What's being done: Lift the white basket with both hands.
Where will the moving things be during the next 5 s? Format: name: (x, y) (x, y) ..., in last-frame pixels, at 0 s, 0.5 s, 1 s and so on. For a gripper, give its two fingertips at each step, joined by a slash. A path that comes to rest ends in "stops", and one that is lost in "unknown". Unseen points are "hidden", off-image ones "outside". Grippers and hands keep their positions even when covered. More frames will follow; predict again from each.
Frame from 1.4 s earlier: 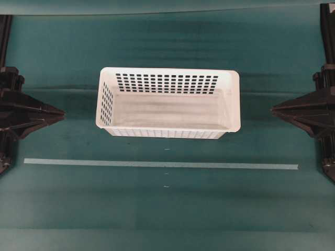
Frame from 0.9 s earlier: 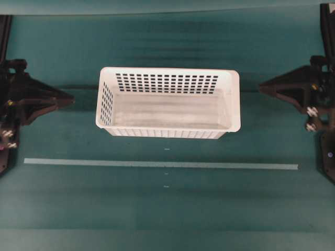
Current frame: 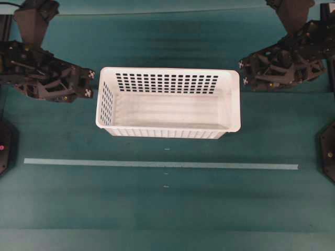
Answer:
robot's left gripper: (98, 90)/(98, 90) (97, 91)/(97, 91) (87, 92)/(111, 93) (95, 99)/(126, 100) (106, 110)/(136, 110) (106, 110)/(136, 110) (118, 108)/(131, 107) (122, 107)/(125, 107) (116, 104)/(120, 104) (115, 102)/(118, 102) (110, 107)/(113, 107)
robot's right gripper: (251, 85)/(251, 85) (248, 90)/(256, 89) (225, 89)/(258, 88) (213, 97)/(246, 99) (208, 104)/(240, 106) (207, 105)/(239, 107) (218, 107)/(230, 109) (222, 108)/(228, 108) (220, 102)/(226, 102) (221, 99)/(227, 100) (221, 106)/(227, 106)

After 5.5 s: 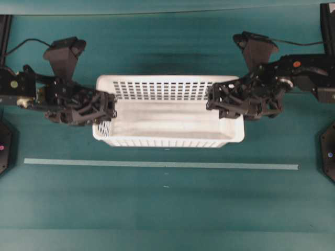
white perforated basket: (169, 111) (167, 129) (167, 141) (167, 147) (167, 150) (167, 152) stops
robot's left gripper: (111, 119)/(114, 119) (110, 136)/(113, 136) (109, 150)/(112, 150) (110, 157)/(113, 158) (110, 158)/(114, 158) (111, 161)/(114, 161) (111, 161)/(114, 162) (109, 161)/(119, 163) (95, 160)/(123, 165) (96, 153)/(123, 157) (85, 147)/(109, 150)
robot's right gripper: (220, 115)/(226, 116) (219, 133)/(225, 134) (219, 147)/(226, 147) (220, 157)/(227, 156) (219, 159)/(225, 158) (219, 159)/(226, 159) (220, 161)/(226, 161) (218, 161)/(225, 161) (206, 162)/(238, 160) (207, 153)/(239, 152) (219, 135)/(251, 135)

